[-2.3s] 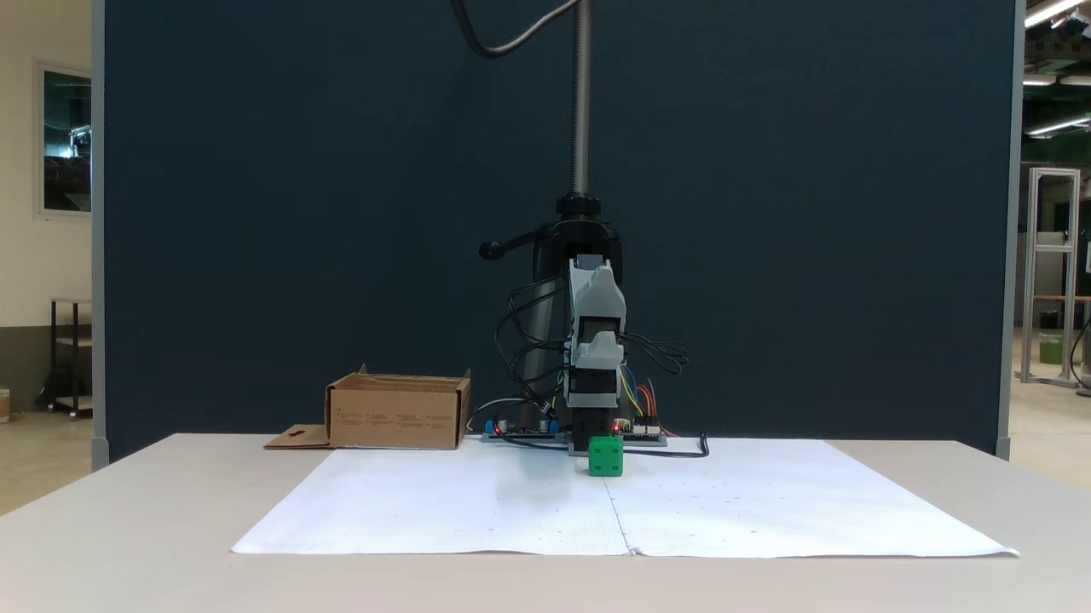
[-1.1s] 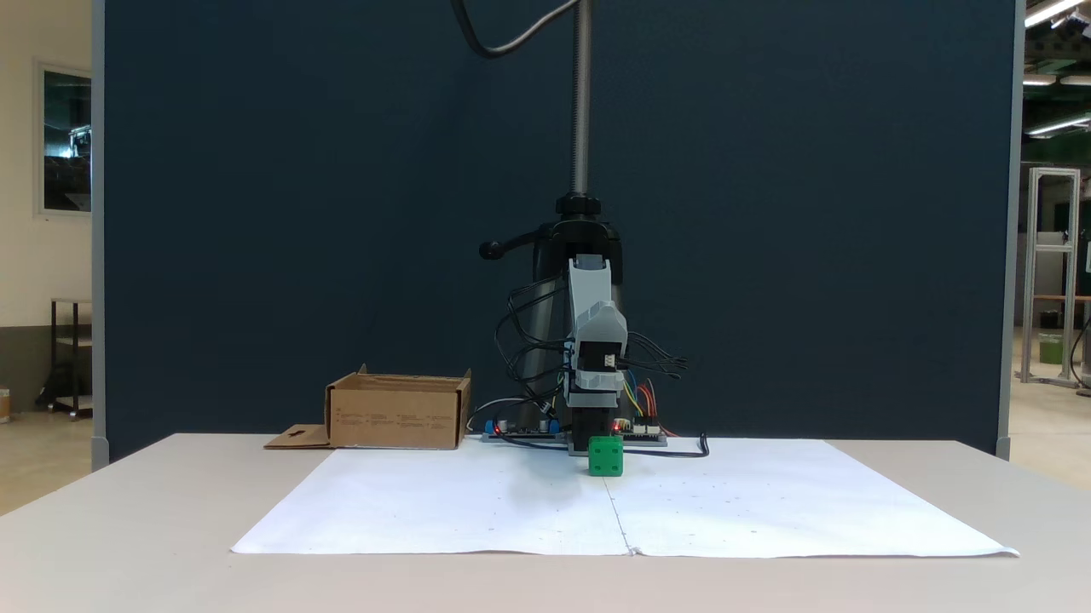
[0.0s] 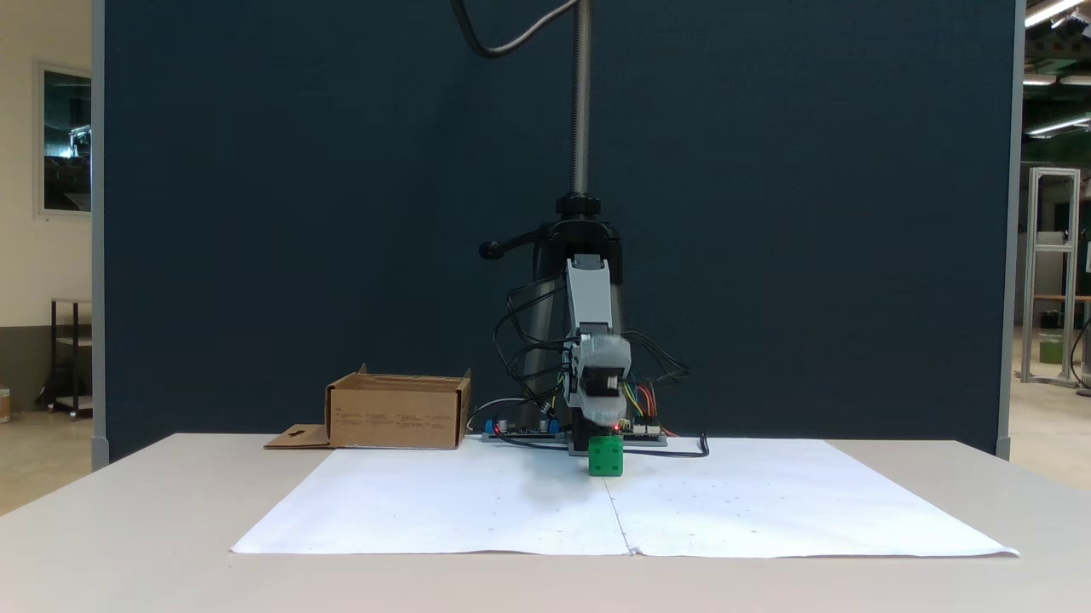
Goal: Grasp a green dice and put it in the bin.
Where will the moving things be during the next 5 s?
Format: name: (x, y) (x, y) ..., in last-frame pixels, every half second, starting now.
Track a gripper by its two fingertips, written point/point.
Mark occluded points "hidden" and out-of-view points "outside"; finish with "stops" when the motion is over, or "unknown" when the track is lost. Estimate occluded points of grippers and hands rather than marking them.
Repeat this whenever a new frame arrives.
gripper: (617, 340)/(616, 395) (622, 351)/(618, 398) (599, 353)/(604, 381) (594, 388)/(598, 392) (599, 414)/(601, 410) (609, 438)/(605, 429) (611, 440)/(610, 434) (611, 443)/(612, 439) (613, 460)/(614, 452) (613, 479)/(613, 466) (612, 486)/(613, 472)

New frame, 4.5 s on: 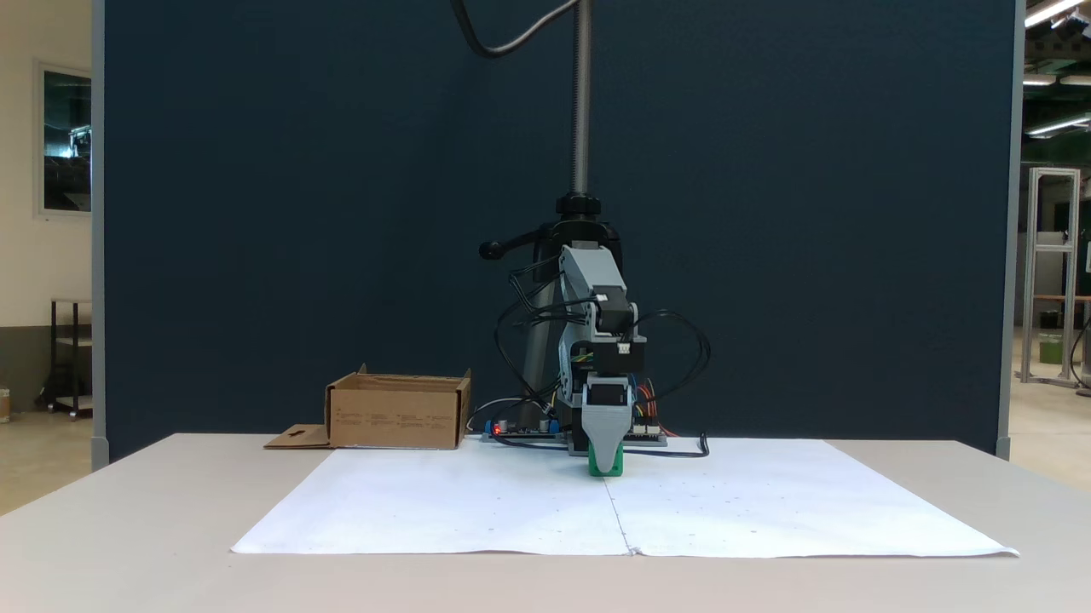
green dice: (605, 456) (605, 456) (605, 456) (603, 456) (539, 376) (413, 315) (395, 337) (414, 358) hidden hidden hidden
gripper: (613, 479)/(613, 466) (612, 486)/(613, 472) (609, 486)/(611, 475) (610, 481)/(611, 476) (524, 383)/(536, 397) (375, 316)/(395, 333) (364, 347)/(384, 359) (387, 376)/(409, 383) (357, 366)/(396, 382) (327, 250)/(358, 291) (509, 194)/(526, 249)

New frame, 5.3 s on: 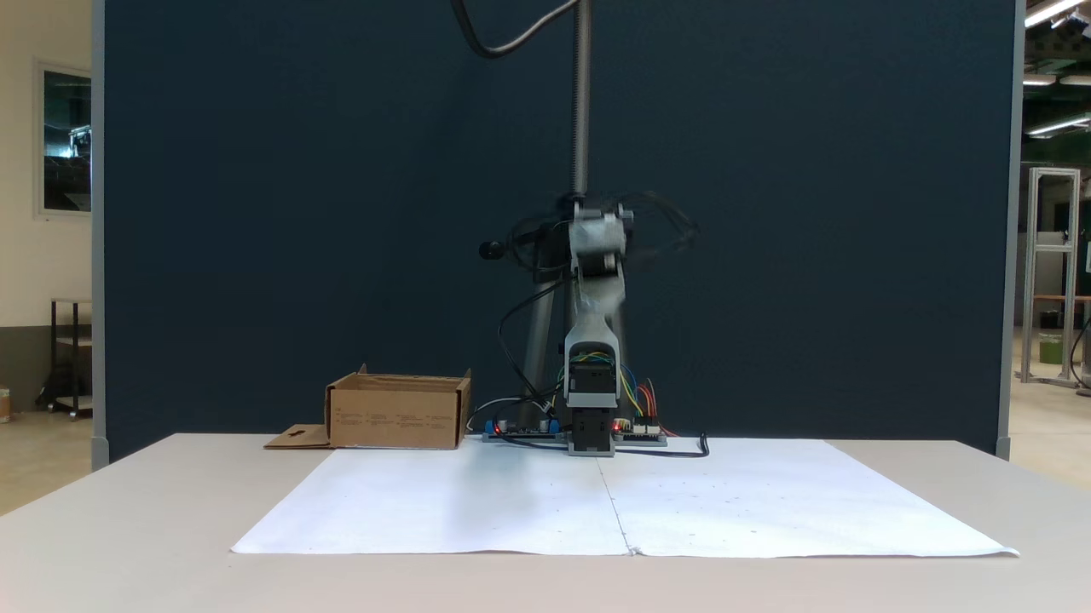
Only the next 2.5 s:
gripper: (599, 235)/(606, 288) (604, 366)/(609, 408) (604, 432)/(606, 469) (607, 384)/(608, 433) (608, 340)/(606, 395) (596, 303)/(594, 358)

